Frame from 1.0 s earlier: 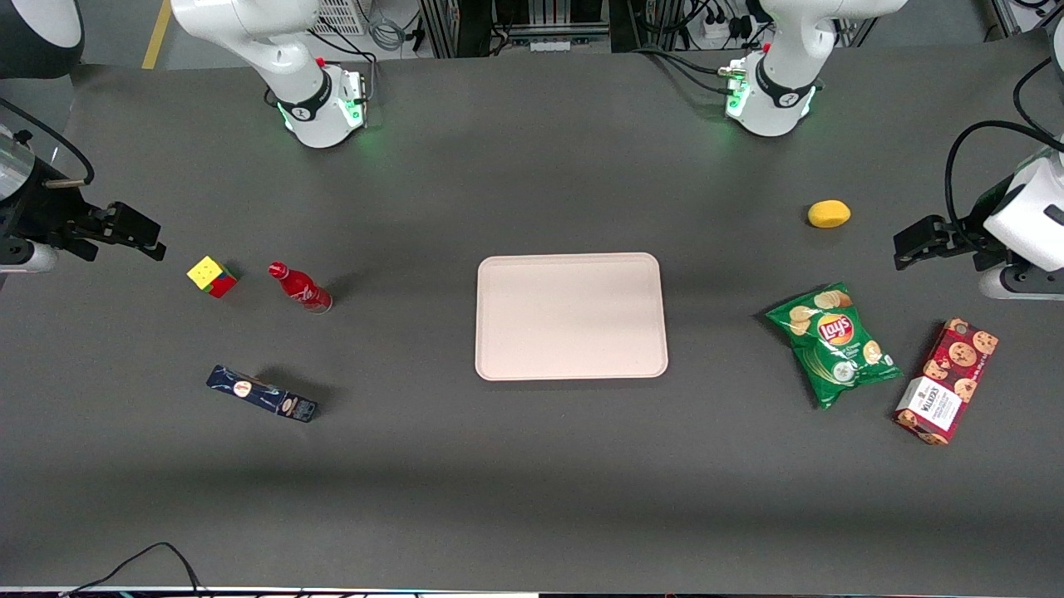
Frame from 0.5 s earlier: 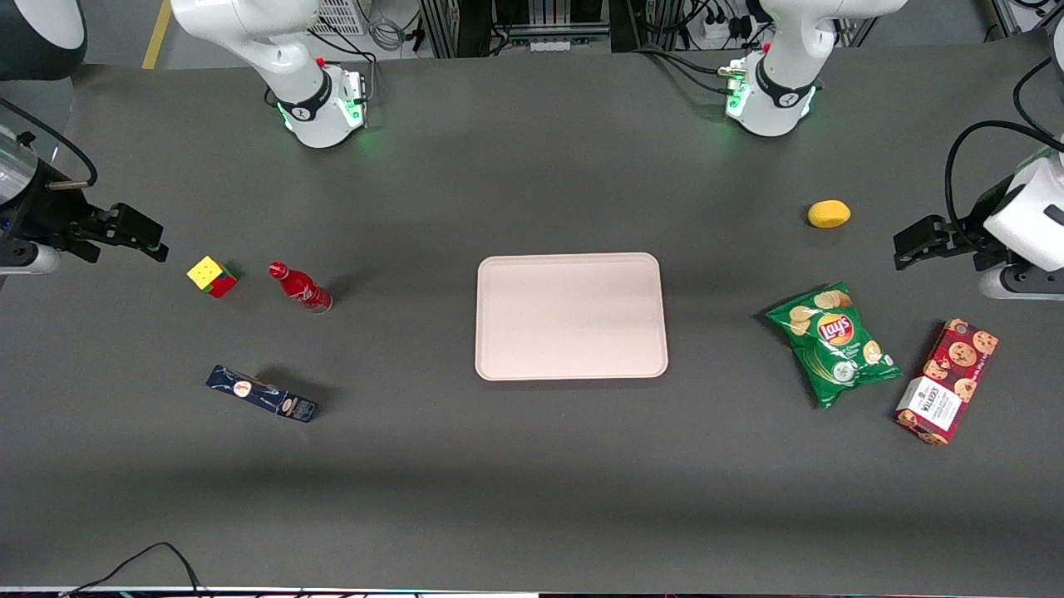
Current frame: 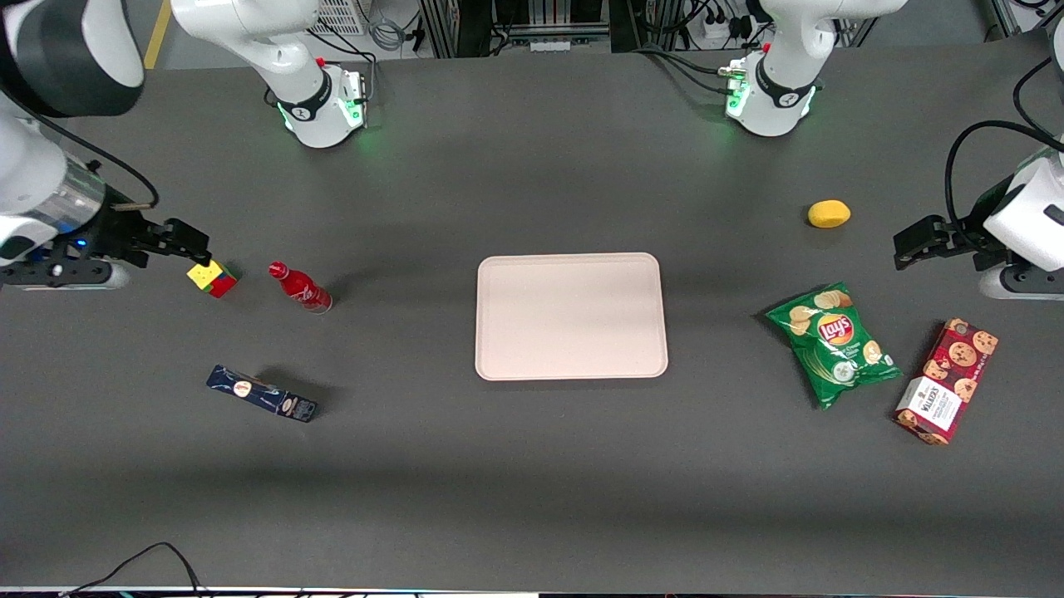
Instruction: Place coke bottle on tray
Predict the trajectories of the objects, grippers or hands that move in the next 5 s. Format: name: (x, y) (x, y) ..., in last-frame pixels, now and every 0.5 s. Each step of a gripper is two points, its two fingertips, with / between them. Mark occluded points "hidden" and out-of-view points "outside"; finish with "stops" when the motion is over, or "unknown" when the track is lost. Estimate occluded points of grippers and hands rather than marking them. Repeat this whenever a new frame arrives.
red coke bottle: (303, 289) (303, 289) (303, 289) (303, 289) (303, 289) (302, 289) (294, 286) (287, 280) (355, 282) (454, 299) (501, 319)
gripper: (150, 263)/(208, 262) (208, 264)/(258, 262) (242, 275)/(289, 273) (258, 278)/(303, 275) (265, 278)/(302, 276) (279, 279)/(295, 277) (269, 277)/(286, 276) (244, 258)/(265, 255) (329, 266)/(350, 265) (449, 282)/(469, 283) (485, 309)/(503, 311)

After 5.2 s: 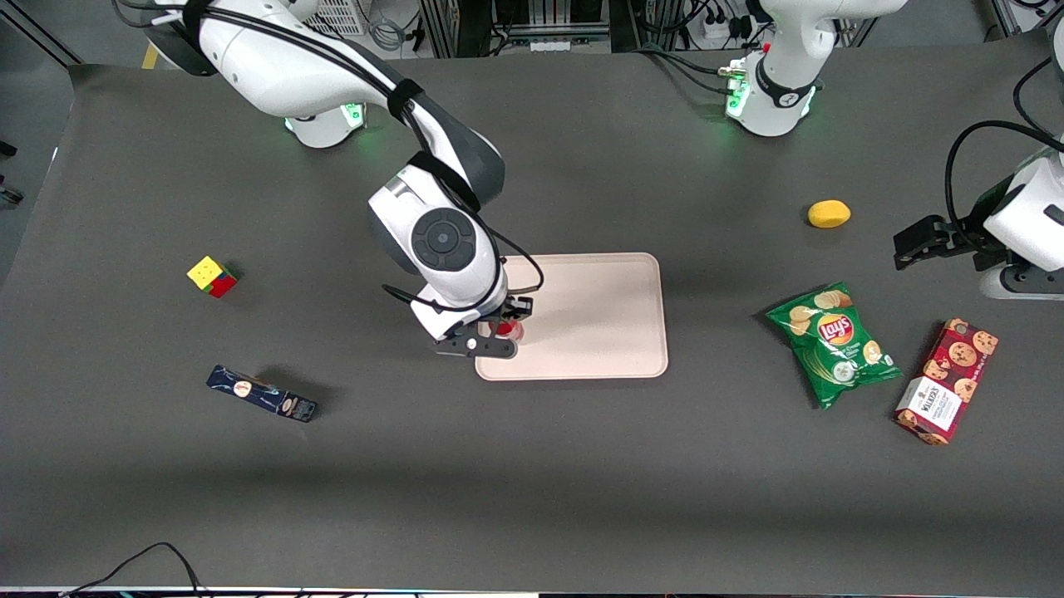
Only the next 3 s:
gripper: (492, 317)/(509, 318) (491, 319)/(508, 320) (480, 318)/(522, 323) (409, 318)/(464, 327) (266, 294)/(323, 297) (132, 268)/(188, 270) (116, 273)/(172, 272)

